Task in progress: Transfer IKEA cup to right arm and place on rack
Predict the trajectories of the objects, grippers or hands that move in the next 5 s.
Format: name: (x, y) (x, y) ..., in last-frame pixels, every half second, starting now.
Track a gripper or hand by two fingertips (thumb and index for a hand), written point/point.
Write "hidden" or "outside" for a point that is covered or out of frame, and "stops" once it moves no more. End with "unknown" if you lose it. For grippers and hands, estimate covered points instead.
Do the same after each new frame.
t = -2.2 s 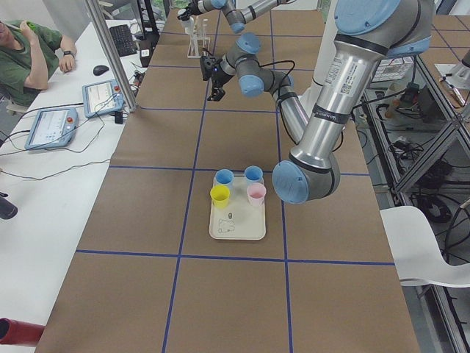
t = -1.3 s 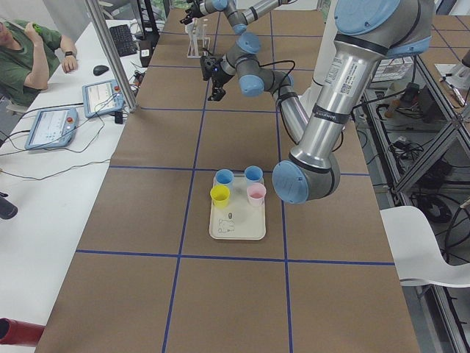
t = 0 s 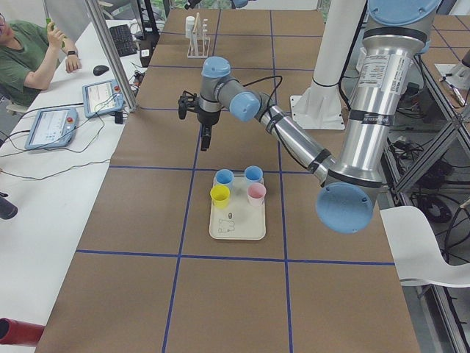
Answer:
yellow cup: (220, 196) (220, 196) (220, 196) (220, 196) (215, 194) (203, 188) (191, 182) (177, 145) (182, 115) (194, 89) (207, 64)
green-handled tool: (49, 21) (43, 20) (37, 18) (30, 16) (27, 16) (30, 17) (33, 18) (38, 21) (38, 22) (35, 22) (32, 22)
hand on the left: (51, 28)/(55, 26) (44, 26)/(49, 24) (38, 25)/(43, 22) (30, 25)/(36, 21) (26, 24)/(32, 20) (28, 23)/(34, 19) (30, 22)/(36, 19) (36, 23)/(41, 21) stops
hand on the right: (67, 68)/(70, 73) (68, 67)/(70, 72) (69, 66)/(71, 71) (69, 66)/(70, 71) (64, 60)/(64, 64) (50, 40)/(49, 40) (37, 20)/(34, 16) (34, 16)/(32, 12) (32, 18)/(29, 14) (29, 20)/(24, 17) (25, 22)/(20, 21)
robot's left gripper: (203, 150)/(204, 133) (206, 189)/(208, 171) (209, 210)/(208, 190) (219, 211)/(218, 192) (222, 208)/(222, 201) (221, 204)/(221, 204) (201, 193)/(201, 192) (177, 151)/(177, 150) (186, 117)/(185, 117) (200, 94)/(200, 93) (214, 67)/(213, 67)
robot's right gripper: (187, 10)/(192, 9) (194, 21)/(200, 23) (198, 29)/(203, 31) (198, 30)/(204, 32) (198, 30)/(204, 32) (200, 33)/(205, 35) (202, 36)/(207, 38) (203, 37)/(209, 42) (206, 39)/(212, 45) (209, 41)/(216, 50) (210, 41)/(218, 51)

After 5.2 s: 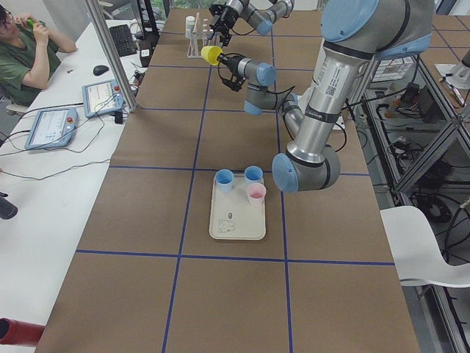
yellow cup: (211, 54) (215, 50) (217, 48) (219, 47) (215, 44) (204, 32) (191, 18) (184, 13) (182, 16) (179, 19) (183, 23)
hand on the left: (34, 26)/(38, 22) (35, 24)/(40, 21) (37, 28)/(44, 26) (39, 35)/(48, 35) (40, 32)/(48, 30) (38, 31)/(46, 29) (36, 31)/(44, 29) (36, 31)/(44, 29) (38, 31)/(45, 29) (40, 31)/(46, 29) (41, 34)/(48, 32)
hand on the right: (24, 23)/(18, 22) (24, 22)/(19, 20) (24, 24)/(19, 23) (24, 28)/(18, 28) (24, 27)/(18, 27) (23, 27)/(18, 28) (23, 27)/(18, 28) (24, 28)/(18, 29) stops
robot's left gripper: (218, 60)/(218, 60) (222, 55)/(222, 55) (225, 51)/(224, 51) (226, 50)/(225, 49) (232, 55)/(220, 46) (231, 58)/(219, 47) (228, 74)/(221, 57) (221, 89)/(215, 71) (217, 95)/(211, 78) stops
robot's right gripper: (210, 41)/(218, 52) (210, 41)/(218, 52) (210, 42)/(218, 52) (211, 44)/(217, 53) (208, 42)/(213, 50) (193, 25)/(199, 32) (182, 10)/(186, 12) (172, 13)/(176, 9) (169, 20)/(173, 15) (174, 19)/(177, 13) (178, 22)/(181, 16)

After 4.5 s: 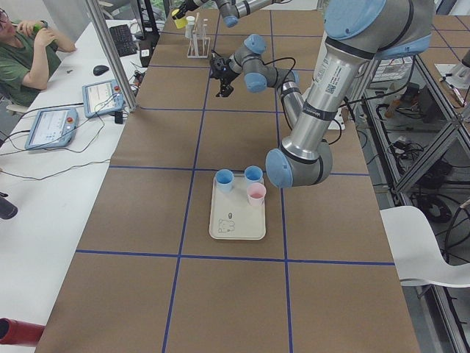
yellow cup: (179, 18) (183, 23) (186, 27) (187, 31) (188, 35) stops
hand on the left: (40, 31)/(46, 29) (41, 34)/(48, 32) (43, 35)/(50, 34) (43, 33)/(50, 31) (43, 32)/(49, 29) (44, 40)/(51, 39) (45, 43)/(52, 42) (45, 40)/(52, 38) (46, 36)/(52, 34) (46, 39)/(52, 37) (45, 42)/(51, 40)
hand on the right: (25, 29)/(18, 31) (25, 30)/(19, 32) (26, 31)/(19, 33) (25, 30)/(19, 32) (25, 30)/(19, 32) (27, 34)/(22, 40) (27, 35)/(23, 42) (26, 32)/(21, 36) (25, 28)/(18, 31) stops
robot's left gripper: (217, 96)/(212, 79) (218, 97)/(212, 80) (218, 100)/(213, 83) (219, 101)/(213, 84) (219, 101)/(213, 84) (216, 116)/(212, 101) (221, 152)/(221, 137) (242, 186)/(242, 168) (249, 198)/(247, 180) (253, 205)/(250, 187) (258, 208)/(256, 192)
robot's right gripper: (174, 19)/(177, 13) (178, 22)/(181, 15) (181, 28)/(184, 22) (183, 31)/(186, 23) (184, 30)/(186, 21) (190, 19)/(192, 13) (201, 17)/(204, 15) (208, 26)/(212, 27) (210, 29)/(214, 31) stops

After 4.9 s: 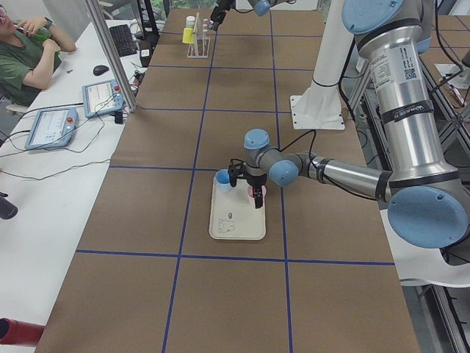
pink cup: (256, 194) (256, 194) (252, 191) (236, 183) (215, 164) (201, 131) (187, 98) (191, 75) (197, 53) (203, 38) (207, 37)
hand on the left: (46, 42)/(51, 40) (44, 42)/(51, 40) (41, 39)/(49, 36) (40, 37)/(47, 34) (40, 38)/(47, 34) (40, 40)/(48, 37) (40, 42)/(48, 39) (40, 40)/(47, 38) stops
robot's left gripper: (258, 207)/(255, 190) (259, 204)/(258, 198) (261, 191)/(261, 190) (245, 194)/(245, 193) (211, 169)/(211, 169) (192, 134)/(191, 134) (193, 106)/(192, 105) (201, 72)/(201, 71) (213, 48)/(212, 47) (210, 43)/(209, 43) (214, 42)/(213, 42)
robot's right gripper: (210, 30)/(215, 32) (211, 30)/(215, 32) (210, 30)/(215, 32) (211, 31)/(215, 33) (212, 32)/(216, 34) (212, 33)/(217, 35) (210, 33)/(214, 38) (210, 27)/(216, 36) (210, 21)/(217, 35) stops

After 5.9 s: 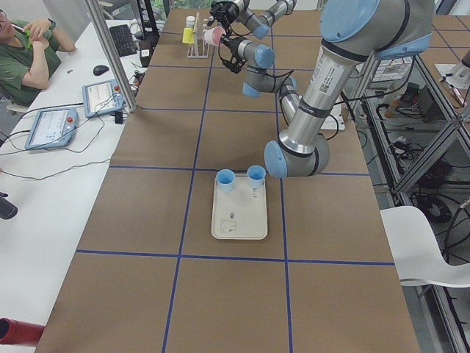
pink cup: (214, 36) (216, 35) (217, 35) (217, 35) (212, 32) (199, 25) (189, 16) (195, 9) (200, 3) (202, 8) (204, 13)
green-handled tool: (28, 35) (31, 32) (31, 31) (31, 30) (29, 28) (31, 30) (36, 34) (37, 36) (38, 38) (36, 39) (35, 41)
hand on the left: (34, 41)/(41, 37) (39, 36)/(46, 33) (39, 35)/(46, 32) (39, 35)/(45, 32) (31, 32)/(38, 29) (34, 34)/(41, 31) (43, 39)/(50, 37) (46, 42)/(53, 40) (48, 44)/(56, 42) (47, 45)/(54, 43) (46, 46)/(52, 45)
hand on the right: (30, 29)/(23, 30) (30, 28)/(23, 29) (31, 27)/(25, 27) (32, 25)/(26, 25) (31, 25)/(26, 25) (31, 25)/(26, 25) (32, 25)/(26, 25) (32, 24)/(26, 24) (32, 23)/(26, 23) stops
robot's left gripper: (222, 41)/(221, 41) (223, 40)/(223, 39) (224, 39)/(224, 38) (227, 41)/(221, 37) (230, 45)/(218, 35) (230, 48)/(219, 34) (225, 57)/(218, 39) (219, 80)/(215, 61) (210, 109)/(207, 91) (208, 118)/(205, 100) (208, 120)/(205, 102)
robot's right gripper: (209, 27)/(217, 43) (210, 29)/(217, 44) (210, 30)/(217, 45) (210, 33)/(216, 45) (207, 30)/(213, 42) (189, 20)/(193, 30) (179, 11)/(183, 14) (183, 4)/(187, 0) (195, 0)/outside (198, 6)/outside (200, 14)/(203, 7)

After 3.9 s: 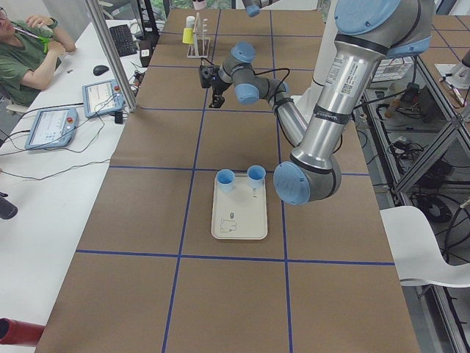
pink cup: (200, 2) (202, 7) (204, 12) (205, 16) (205, 20) (206, 24) stops
green-handled tool: (38, 37) (37, 39) (35, 41) (34, 38) (33, 34) (32, 29) (32, 31) (33, 37) (34, 40) (32, 30) (35, 38)
hand on the left: (48, 44)/(56, 42) (47, 45)/(54, 43) (46, 46)/(53, 45) (44, 43)/(50, 41) (42, 38)/(48, 35) (40, 33)/(46, 29) (40, 35)/(46, 32) (42, 41)/(48, 38) (44, 44)/(49, 42) (40, 33)/(46, 30) (44, 42)/(49, 39)
robot's left gripper: (211, 106)/(207, 88) (208, 117)/(205, 100) (208, 120)/(205, 102) (208, 120)/(205, 103) (208, 121)/(205, 103) (207, 120)/(204, 103) (199, 133)/(199, 117) (207, 169)/(210, 152) (206, 187)/(206, 170) (216, 193)/(214, 174) (228, 192)/(227, 174)
robot's right gripper: (193, 1)/outside (198, 4)/outside (200, 13)/(203, 6) (201, 16)/(203, 9) (201, 17)/(204, 9) (201, 17)/(204, 7) (204, 16)/(205, 8) (206, 23)/(209, 19) (208, 35)/(211, 34) (209, 38)/(212, 37) (209, 38)/(212, 38)

